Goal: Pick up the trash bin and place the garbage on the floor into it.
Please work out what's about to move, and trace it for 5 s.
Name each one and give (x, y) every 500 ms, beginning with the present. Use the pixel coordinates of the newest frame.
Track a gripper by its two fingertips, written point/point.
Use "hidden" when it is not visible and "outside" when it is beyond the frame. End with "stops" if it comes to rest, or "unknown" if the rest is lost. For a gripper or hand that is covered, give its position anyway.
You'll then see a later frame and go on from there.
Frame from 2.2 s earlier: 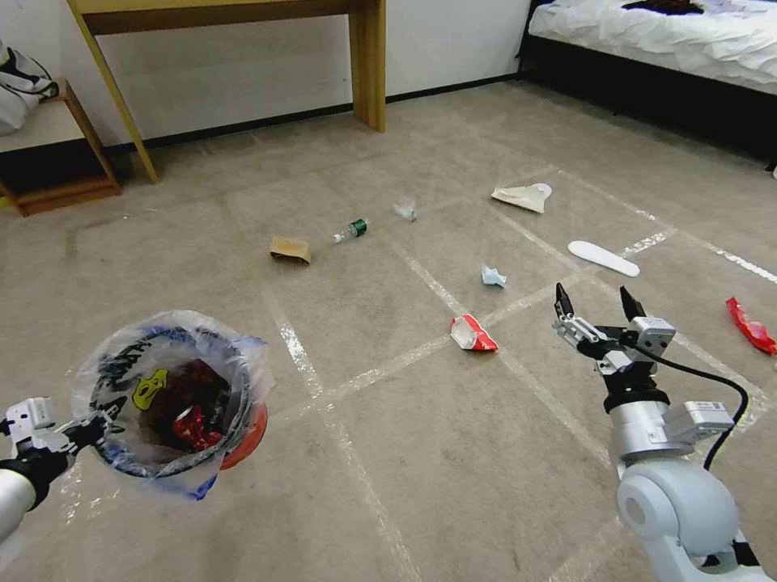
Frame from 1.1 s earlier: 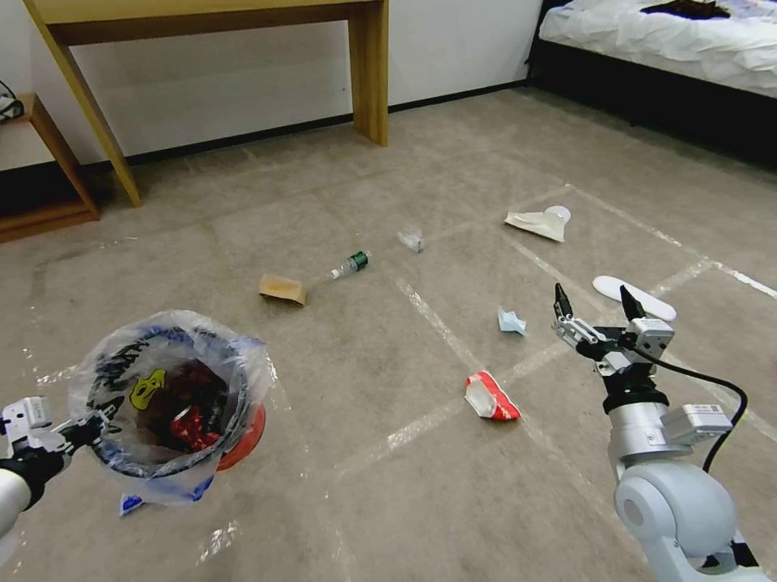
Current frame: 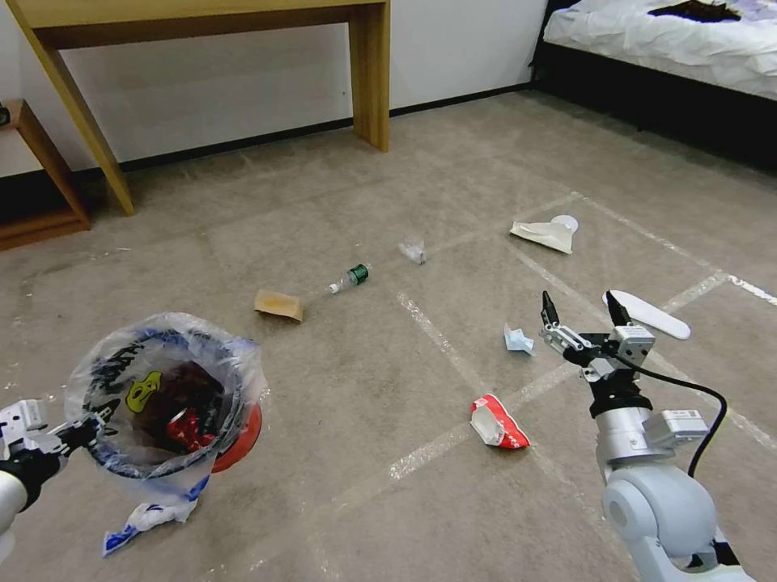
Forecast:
red trash bin with plastic liner: (169, 403) (166, 401) (166, 401) (165, 403) (166, 406) (169, 412) (170, 416) (170, 418) stops
crushed red and white paper cup: (499, 424) (499, 427) (502, 442) (505, 452) (506, 455) (506, 455) (507, 462) (506, 468) stops
light blue face mask: (518, 341) (518, 343) (521, 353) (524, 360) stops
robot's left gripper: (115, 402)/(116, 402) (113, 401)/(113, 401) (111, 400)/(112, 400) (111, 404)/(112, 403) (113, 408)/(114, 407) (113, 414)/(114, 414) (117, 417)/(117, 417) (119, 417)/(120, 416) (119, 420)/(120, 420) stops
robot's right gripper: (611, 296)/(548, 294) (610, 294)/(546, 293) (606, 293)/(544, 292) (606, 288)/(543, 289) (573, 345)/(520, 354) (549, 419)/(508, 438) (547, 448)/(508, 464) (548, 435)/(507, 450) (525, 456)/(483, 463) (505, 458)/(479, 461) (496, 456)/(493, 457)

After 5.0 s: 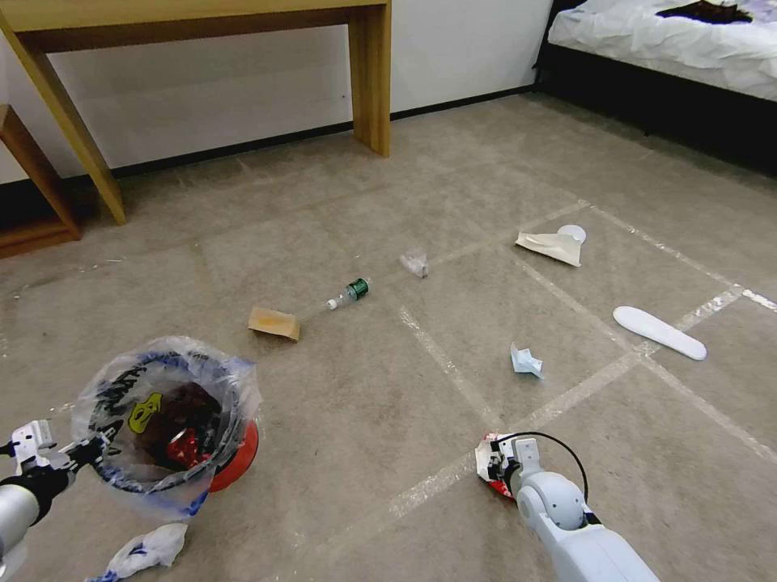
red trash bin with plastic liner: (169, 423) (195, 413) (221, 403) (246, 393) (239, 392) (233, 390) (232, 389) (231, 390) (231, 392) stops
crushed red and white paper cup: (500, 467) (446, 403) (391, 339) (336, 275) (247, 325) (197, 370) (201, 393) (216, 393) (241, 418) (248, 427) (249, 429)
robot's left gripper: (118, 423)/(119, 423) (122, 418)/(123, 418) (152, 401)/(152, 401) (197, 383)/(198, 383) (191, 382)/(192, 382) (188, 378)/(188, 378) (189, 376)/(189, 376) (189, 378)/(190, 378) (187, 380)/(188, 380) (187, 382)/(187, 382) (186, 386)/(186, 386)
robot's right gripper: (496, 456)/(493, 457) (487, 399)/(487, 399) (426, 296)/(426, 296) (343, 273)/(343, 273) (233, 325)/(233, 325) (193, 378)/(193, 378) (203, 394)/(203, 394) (219, 394)/(219, 394) (235, 383)/(226, 389) (262, 367)/(221, 397) (234, 324)/(169, 365)

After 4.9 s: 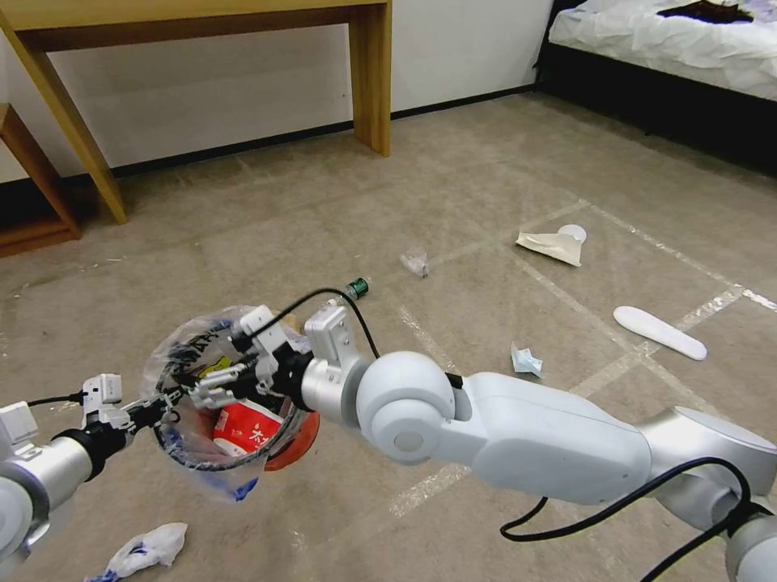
red trash bin with plastic liner: (231, 397) (229, 398) (217, 403) (217, 405) (218, 408) (220, 406) (216, 405) (210, 402) (205, 402) stops
crushed red and white paper cup: (249, 429) (248, 428) (231, 432) (233, 433) (236, 436) (239, 434) (236, 433) (230, 430) (226, 429) stops
light blue face mask: (526, 361) (526, 361) hidden (526, 361) (526, 361) (526, 361) (526, 361) (526, 362) (528, 368) (533, 384) (539, 400)
robot's left gripper: (186, 386)/(187, 386) (185, 388)/(186, 387) (170, 391)/(170, 391) (166, 396)/(166, 395) (170, 399)/(170, 399) (169, 400)/(170, 399) (166, 401)/(167, 401) (160, 402)/(161, 402) (153, 399)/(154, 399) stops
robot's right gripper: (245, 338)/(184, 380) (230, 291)/(159, 329) (384, 183)/(330, 186) (619, 168)/(557, 165) (706, 246)/(627, 236) (674, 262)/(595, 258) (651, 265)/(577, 263) (665, 273)/(586, 272) (670, 273)/(589, 273) (674, 275)/(592, 274) (661, 278)/(582, 279)

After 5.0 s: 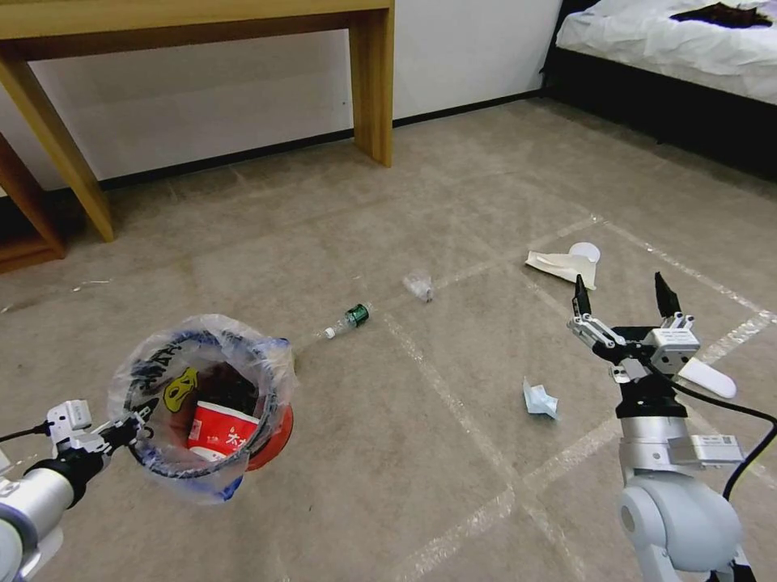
crushed red and white paper cup: (223, 432) (222, 433) (221, 435) (221, 436) (219, 437) (218, 439) (217, 439) (218, 440) (218, 442) stops
light blue face mask: (539, 400) (543, 411) (547, 423) (548, 426) (540, 422) (517, 412) (494, 403) (481, 399) (477, 400) (478, 409) (478, 413)
robot's left gripper: (154, 402)/(155, 401) (152, 401)/(152, 401) (154, 403)/(154, 403) (154, 407)/(155, 406) (152, 408)/(152, 407) (151, 408)/(151, 408) (149, 409)/(150, 409) (149, 411)/(150, 410) (151, 413)/(151, 413) stops
robot's right gripper: (661, 278)/(582, 279) (656, 277)/(578, 277) (652, 277)/(573, 280) (646, 278)/(568, 282) (638, 281)/(562, 285) (634, 282)/(559, 286) (631, 284)/(557, 288) (624, 288)/(551, 291) (623, 291)/(551, 295) (623, 293)/(551, 296) (617, 295)/(546, 299)

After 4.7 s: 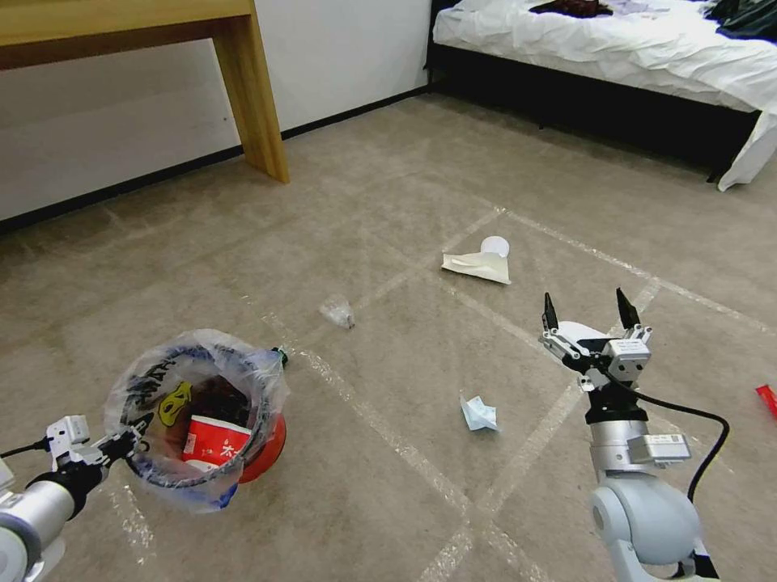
red trash bin with plastic liner: (199, 417) (197, 421) (197, 424) (198, 426) (199, 429) (198, 431) (198, 433) (203, 427) (208, 422) (215, 407) (216, 404)
crushed red and white paper cup: (216, 444) (214, 446) (215, 449) (216, 453) (217, 455) (216, 458) (215, 460) (220, 454) (225, 449) (228, 433) (229, 429)
light blue face mask: (478, 413) (478, 413) (478, 413) (478, 413) (478, 413) (477, 413) (476, 413) (472, 386) (467, 359) (387, 263) (277, 280)
robot's left gripper: (150, 416)/(150, 415) (148, 421)/(148, 421) (146, 427)/(146, 426) (151, 428)/(152, 427) (150, 431)/(150, 430) (148, 432)/(149, 432) (147, 434)/(148, 434) (151, 434)/(152, 433) (158, 421)/(159, 421) (165, 399)/(166, 398) (168, 395)/(169, 395)
robot's right gripper: (622, 293)/(550, 296) (589, 336)/(529, 336) (546, 413)/(501, 427) (542, 421)/(504, 440) (510, 411)/(477, 432) (491, 402)/(460, 423) (487, 407)/(466, 421) (485, 419)/(482, 421) (471, 370)/(470, 370) (391, 274)/(391, 274) (289, 290)/(289, 290)

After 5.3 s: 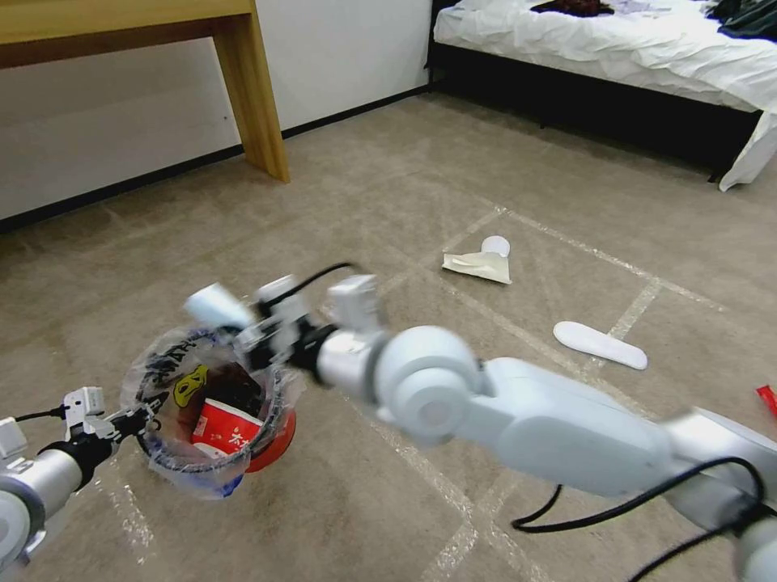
red trash bin with plastic liner: (212, 404) (206, 398) (205, 396) (207, 396) (209, 398) (210, 401) (208, 402) (205, 403) (200, 403) (196, 403) (193, 403)
crushed red and white paper cup: (227, 428) (224, 425) (224, 423) (226, 423) (226, 424) (227, 426) (225, 428) (222, 428) (217, 430) stops
light blue face mask: (220, 310) (194, 364) (204, 379) (217, 373) (224, 414) (233, 426) (235, 428) (231, 427) (227, 427) stops
robot's left gripper: (164, 395)/(165, 395) (160, 392)/(161, 391) (159, 388)/(160, 387) (161, 390)/(161, 389) (163, 394)/(163, 394) (163, 397)/(164, 397) (161, 399)/(162, 399) (159, 399)/(160, 399) (154, 401)/(155, 400) (152, 396)/(152, 395) (144, 403)/(145, 403)
robot's right gripper: (224, 327)/(224, 327) (200, 383)/(200, 383) (220, 392)/(220, 393) (232, 387)/(231, 388) (249, 365)/(223, 385) (256, 358)/(205, 399) (248, 351)/(195, 392) (236, 330)/(176, 373) (322, 245)/(262, 270) (485, 175)/(429, 175) (637, 184)/(572, 177)

